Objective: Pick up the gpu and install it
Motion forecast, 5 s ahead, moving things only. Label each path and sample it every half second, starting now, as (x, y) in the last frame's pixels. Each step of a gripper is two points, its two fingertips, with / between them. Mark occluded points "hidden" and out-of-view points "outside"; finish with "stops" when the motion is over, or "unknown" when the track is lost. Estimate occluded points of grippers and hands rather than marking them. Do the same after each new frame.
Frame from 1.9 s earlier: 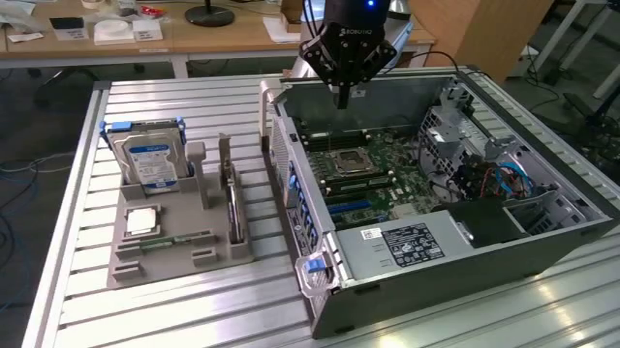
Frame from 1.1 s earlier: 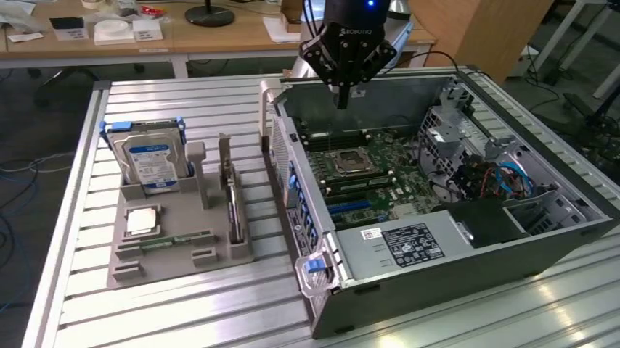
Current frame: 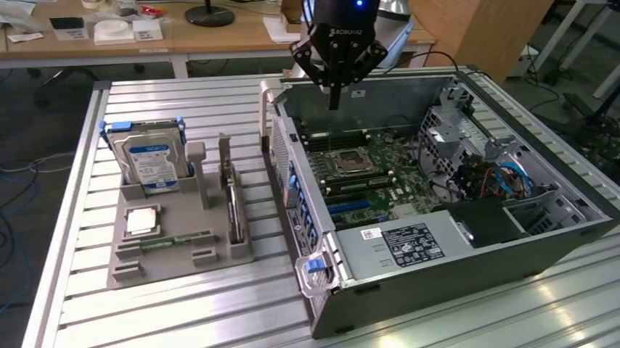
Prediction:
gripper: (332, 105)/(332, 105) (324, 106)/(323, 106) (311, 107)/(311, 107) (299, 109)/(299, 109) (288, 110)/(288, 110) (278, 111)/(277, 111) (267, 113)/(267, 113) (254, 115)/(254, 115) (242, 116)/(242, 116) (234, 117)/(233, 117) (227, 118)/(227, 118)

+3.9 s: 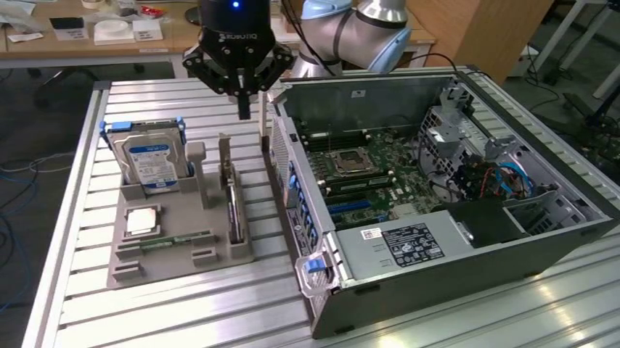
gripper: (245, 116)/(244, 116) (235, 117)/(235, 117) (228, 118)/(228, 118) (225, 118)/(224, 118) (224, 118)/(224, 118) (223, 122)/(223, 122) (223, 126)/(222, 126) (223, 133)/(222, 133) (223, 136)/(223, 136) (224, 141)/(224, 141) (224, 141)/(224, 141)

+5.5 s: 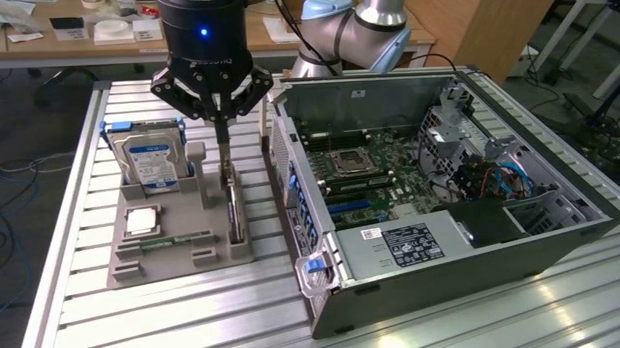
gripper: (224, 140)/(224, 140) (224, 140)/(224, 140) (224, 140)/(224, 140) (224, 140)/(224, 140) (224, 140)/(223, 140) (232, 140)/(216, 141) (237, 139)/(211, 141) (237, 142)/(211, 144) (237, 147)/(212, 149) (237, 152)/(213, 154) (238, 157)/(214, 159)

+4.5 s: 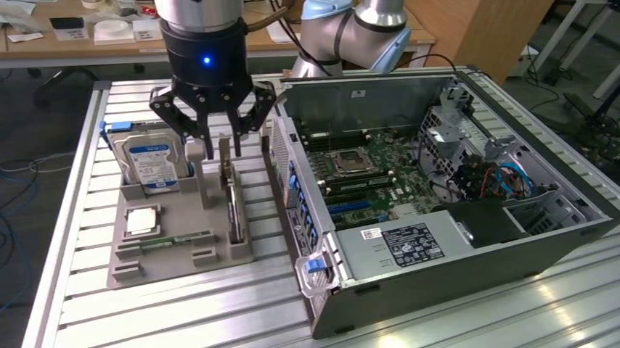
gripper: (237, 152)/(213, 154) (238, 157)/(214, 159) (238, 161)/(214, 163) (239, 165)/(215, 167) (239, 168)/(215, 170) (239, 169)/(216, 171) (239, 169)/(216, 172) (239, 173)/(216, 176) (239, 174)/(217, 176) (239, 177)/(217, 180) (240, 181)/(218, 184)

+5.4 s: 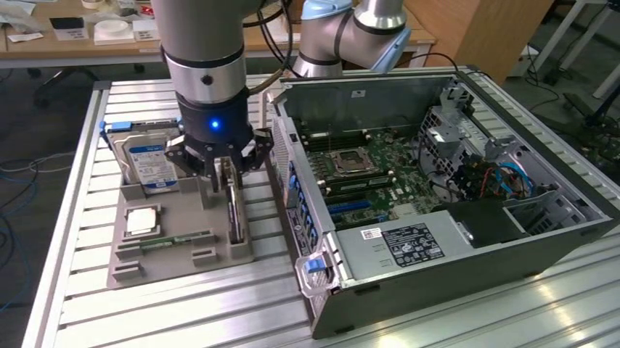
gripper: (240, 184)/(218, 187) (240, 187)/(219, 190) (240, 188)/(219, 190) (241, 191)/(219, 193) (242, 191)/(221, 194) (242, 194)/(222, 197) (243, 197)/(222, 200) (243, 199)/(222, 201) stops

